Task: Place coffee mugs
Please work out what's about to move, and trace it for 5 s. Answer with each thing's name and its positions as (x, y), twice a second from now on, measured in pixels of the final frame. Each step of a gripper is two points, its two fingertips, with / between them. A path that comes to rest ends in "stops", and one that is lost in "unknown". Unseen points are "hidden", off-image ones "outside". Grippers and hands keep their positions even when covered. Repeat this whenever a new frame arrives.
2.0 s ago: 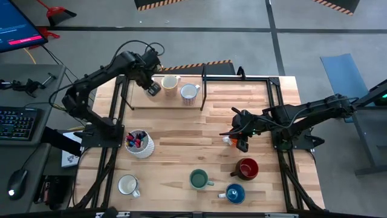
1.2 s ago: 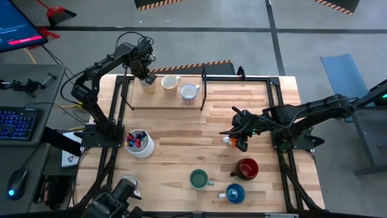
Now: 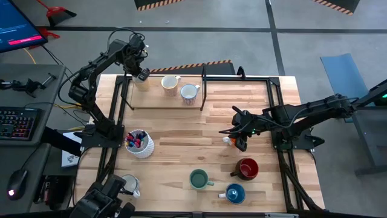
mug with orange interior: (235, 139) (235, 139) (235, 139) (235, 138) (235, 138) (235, 138) (233, 135) (232, 132) (231, 130) (202, 102) (179, 90)
robot's left gripper: (134, 75)/(136, 76) (134, 74)/(136, 75) (134, 73)/(136, 74) (136, 98)/(136, 99) (153, 124)/(153, 126) (168, 148)/(168, 151) (160, 144)/(161, 146) (142, 125)/(143, 127) (129, 107)/(130, 109) (122, 104)/(123, 106) (119, 101)/(120, 103)
robot's right gripper: (228, 137)/(229, 133) (228, 137)/(229, 133) (227, 138)/(228, 134) (228, 139)/(228, 134) (238, 135)/(240, 131) (237, 143)/(238, 139) (235, 146)/(235, 142) (232, 147)/(232, 144) (227, 141)/(227, 141) (197, 111)/(197, 111) (175, 101)/(175, 101)

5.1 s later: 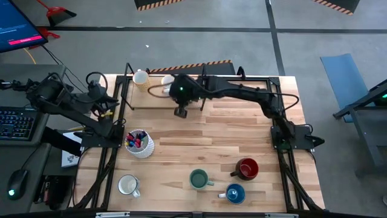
mug with orange interior: (175, 88) (181, 78) hidden hidden hidden hidden hidden hidden (180, 128) stops
robot's right gripper: (174, 98)/(174, 98) (178, 84)/(178, 84) (176, 119)/(176, 119) (179, 133)/(179, 133) (180, 134)/(180, 134) (177, 136)/(178, 134) (174, 132)/(175, 129) (170, 110)/(172, 106) (169, 91)/(171, 88) (175, 88)/(177, 85) (175, 102)/(177, 99)

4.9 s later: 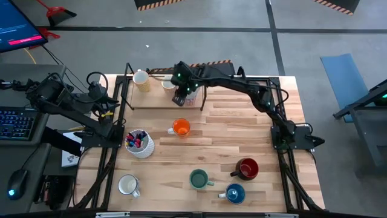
purple patterned mug: (189, 94) hidden hidden hidden hidden hidden hidden hidden hidden hidden (193, 80)
robot's right gripper: (175, 96)/(176, 93) (186, 108)/(188, 104) (187, 105)/(189, 102) (186, 105)/(188, 102) (188, 99)/(190, 96) (190, 92)/(192, 89) (184, 95)/(186, 92) (186, 90)/(188, 87) (189, 88)/(191, 85) (185, 94)/(187, 91) (167, 95)/(169, 91)

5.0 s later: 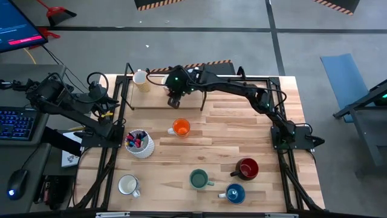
robot's left gripper: (120, 102)/(120, 105) (120, 102)/(120, 104) (133, 105)/(133, 108) (151, 92)/(151, 94) (155, 92)/(156, 94) (158, 91)/(159, 93) (161, 91)/(162, 92) (163, 87)/(164, 89) (166, 85)/(167, 86) (169, 88)/(170, 90) (170, 88)/(171, 90)
robot's right gripper: (167, 95)/(169, 91) (156, 80)/(158, 76) (174, 83)/(176, 80) (201, 92)/(203, 88) (210, 100)/(212, 96) (207, 108)/(209, 105) (206, 110)/(208, 106) (205, 111)/(207, 107) stops

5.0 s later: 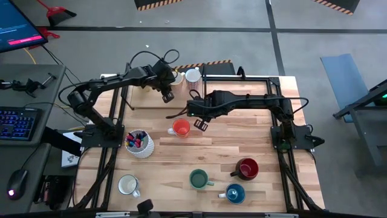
robot's left gripper: (170, 88)/(171, 90) (172, 87)/(173, 89) (169, 90)/(170, 92) (149, 106)/(149, 108) (133, 140)/(133, 143) (125, 171)/(125, 174) (121, 176)/(122, 179) stops
robot's right gripper: (204, 113)/(206, 109) (204, 113)/(206, 109) (204, 113)/(206, 109) (212, 120)/(214, 115) (215, 127)/(216, 123) (215, 128)/(216, 124) (215, 128)/(215, 124) (215, 129)/(215, 125) (215, 132)/(215, 128) (215, 134)/(216, 130) (216, 136)/(216, 131)

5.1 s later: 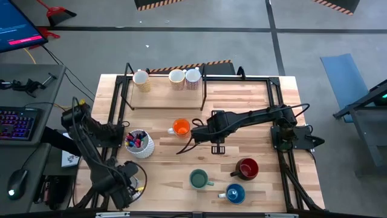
white mug with dark rim: (129, 185) (130, 185) (131, 185) (131, 185) (133, 186) (139, 182) (153, 161) (164, 135) (161, 109) (159, 88) (160, 85)
robot's left gripper: (122, 175)/(124, 179) (123, 174)/(126, 179) (128, 172)/(130, 176) (129, 175)/(131, 179) (130, 178)/(130, 178) (136, 179)/(136, 179) (151, 162)/(151, 162) (161, 120)/(161, 120) (157, 85)/(157, 85) (155, 80)/(155, 80) (157, 77)/(157, 77)
robot's right gripper: (216, 136)/(216, 131) (215, 136)/(215, 131) (215, 136)/(215, 132) (215, 139)/(215, 134) (216, 143)/(216, 139) (217, 145)/(217, 140) (220, 144)/(220, 139) (228, 148)/(229, 143) (229, 150)/(230, 145) (227, 146)/(229, 141) (226, 145)/(229, 141)

